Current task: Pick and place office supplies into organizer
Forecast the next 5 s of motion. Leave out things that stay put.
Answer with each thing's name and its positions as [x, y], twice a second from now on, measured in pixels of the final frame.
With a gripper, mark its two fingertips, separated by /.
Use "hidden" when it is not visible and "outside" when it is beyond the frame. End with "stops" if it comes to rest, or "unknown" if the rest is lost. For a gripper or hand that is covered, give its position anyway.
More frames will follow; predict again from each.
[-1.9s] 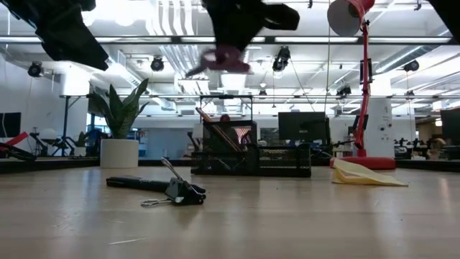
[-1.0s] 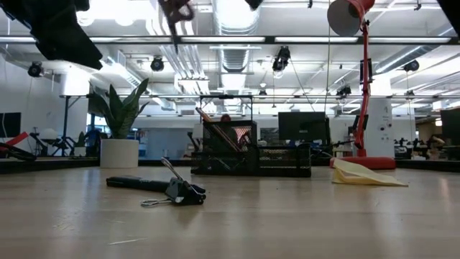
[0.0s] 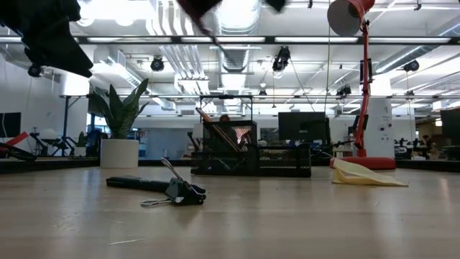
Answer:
pink-handled scissors: [205, 25] [208, 32] [210, 40] [230, 53] [219, 49] [205, 62] [213, 87] [227, 104] [235, 116] [235, 119] [233, 121]
robot's left gripper: [89, 73]/[91, 66] [79, 75]/[80, 69] [69, 87]/[74, 83] [69, 91]/[73, 89] [65, 94]/[68, 92] [63, 95]/[65, 92] [61, 96]/[62, 94] [53, 96]/[51, 96] [48, 95]/[45, 95] stops
robot's right gripper: [192, 16]/[196, 21] [201, 18]/[200, 23] [189, 26]/[185, 30] [215, 27]/[211, 32] [200, 26]/[197, 31] [190, 47]/[187, 52] [197, 72]/[193, 77] [216, 88]/[211, 94] [230, 90]/[223, 97] [226, 81]/[218, 91] [224, 86]/[215, 96]

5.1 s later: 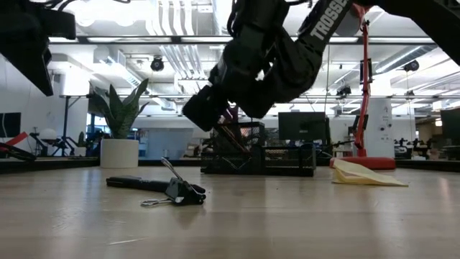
pink-handled scissors: [233, 122] [227, 121] [223, 119] stops
purple eraser: [126, 179] [126, 179] [126, 179] [126, 179] [126, 179] [126, 179] [127, 179] [128, 180] [130, 180] [137, 180] [159, 152]
black pen: [154, 186] [154, 186] [154, 186] [154, 186] [154, 186] [154, 186] [153, 186] [148, 186] [143, 186] stops
robot's left gripper: [49, 93]/[47, 91] [54, 87]/[53, 85] [62, 85]/[55, 77] [43, 70]/[30, 49] outside outside outside [10, 45]/outside [12, 47]/outside [15, 48]/outside [19, 49]/outside
robot's right gripper: [225, 89]/[216, 99] [213, 86]/[205, 97] [136, 19]/[129, 41] [168, 55]/[184, 68] [125, 84]/[145, 91] [109, 137]/[129, 138] [124, 165]/[142, 163] [110, 165]/[128, 164] [122, 184]/[139, 181] [138, 194]/[151, 191] [156, 169]/[162, 167]

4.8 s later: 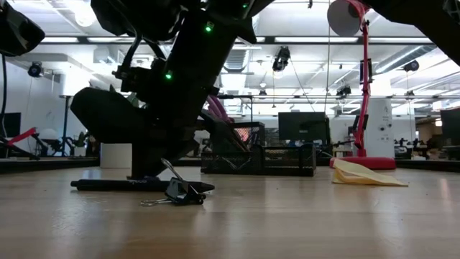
purple eraser: [143, 179] [183, 110] [220, 101] [228, 135] [221, 172] [221, 172] [221, 172] [223, 170] [228, 165] [232, 161] [234, 162]
robot's left gripper: [17, 48]/outside [21, 49]/outside [28, 49]/outside [29, 51]/outside [46, 62]/[28, 41] [57, 71]/[45, 54] [57, 74]/[44, 58] [58, 75]/[46, 59] [63, 74]/[53, 59] stops
robot's right gripper: [147, 191]/[154, 189] [177, 108]/[182, 108] [233, 92]/[238, 92] [229, 91]/[229, 91] [245, 122]/[245, 122] [225, 153]/[229, 149] [226, 175]/[229, 171] [228, 175]/[228, 175] [231, 129]/[232, 129] [235, 144]/[236, 142] [212, 127]/[217, 126]

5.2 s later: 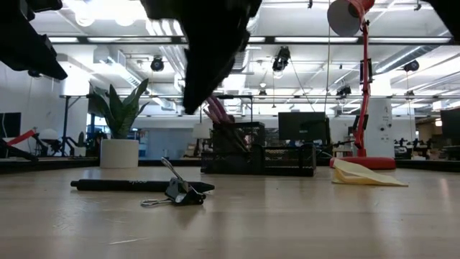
black pen: [142, 186] [142, 186] [142, 186] [142, 182] [142, 166] [141, 149] [135, 136] [128, 128] [125, 121] stops
robot's left gripper: [63, 75]/[53, 61] [57, 77]/[44, 62] [57, 77]/[44, 62] [57, 77]/[44, 62] [57, 77]/[44, 62] [57, 76]/[45, 61] [60, 83]/[43, 75] [89, 98]/[66, 102] [103, 110]/[81, 116] [101, 119]/[91, 123] [102, 113]/[93, 116]
robot's right gripper: [188, 110]/[190, 115] [150, 162]/[164, 159] [163, 187]/[179, 182] [176, 199]/[185, 196] [187, 212]/[188, 211] [156, 167]/[157, 167] [148, 141]/[150, 141] [144, 134]/[145, 134] [138, 124]/[139, 124] [136, 122]/[137, 122] [138, 125]/[139, 125]

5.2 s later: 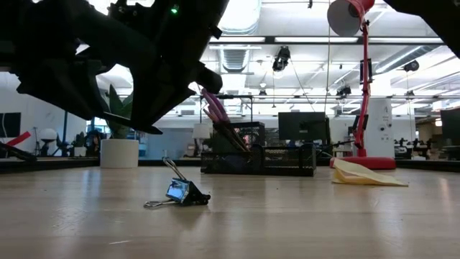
pink-handled scissors: [222, 118] [222, 118] [222, 118] [222, 118] [222, 118] [220, 119] [216, 120] [212, 121] stops
black mesh organizer: [257, 151] [257, 151] [257, 151] [257, 151] [257, 151] [255, 151] [252, 151] stops
black pen: [127, 122] [125, 111] [124, 100] [150, 67] [200, 65] [224, 90] [228, 112] [231, 135] stops
robot's left gripper: [101, 116]/[92, 119] [98, 122]/[89, 125] [99, 109]/[97, 110] [121, 54]/[119, 55] [190, 51]/[188, 52] [213, 87]/[212, 88] [213, 110]/[212, 111] [219, 110]/[215, 112] [226, 75]/[218, 83] [166, 29]/[156, 28] [89, 43]/[70, 35]
robot's right gripper: [139, 126]/[140, 126] [138, 126]/[140, 126] [131, 117]/[139, 117] [211, 76]/[225, 76] [245, 47]/[266, 52] [250, 41]/[269, 47] [251, 43]/[270, 47] [255, 47]/[273, 51] [251, 47]/[269, 51] [210, 42]/[229, 52] [174, 120]/[195, 125]

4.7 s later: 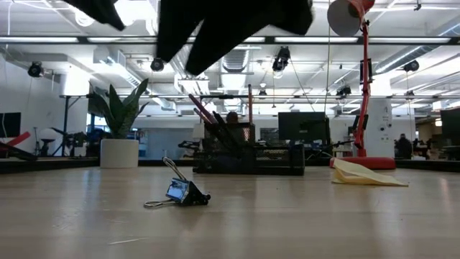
black binder clip: [181, 190] [181, 190] [188, 188] [200, 186] [211, 183] [202, 146] [216, 126] [230, 141] [233, 151] [234, 160] [234, 160]
robot's left gripper: [126, 30]/[112, 25] [80, 49]/[59, 41] [87, 52]/[66, 46] [91, 54]/[71, 49] [92, 54]/[72, 49] [94, 53]/[76, 49] [84, 72]/[74, 71] [82, 75]/[73, 74] [81, 78]/[71, 79] [78, 78]/[68, 78] [87, 75]/[75, 71]
robot's right gripper: [168, 57]/[191, 68] [185, 143]/[208, 145] [163, 175]/[197, 169] [176, 180]/[195, 175] [191, 183]/[197, 182] [203, 127]/[204, 127] [215, 120]/[215, 120] [230, 137]/[231, 137] [233, 138]/[233, 138] [226, 130]/[237, 128] [330, 109]/[334, 103]

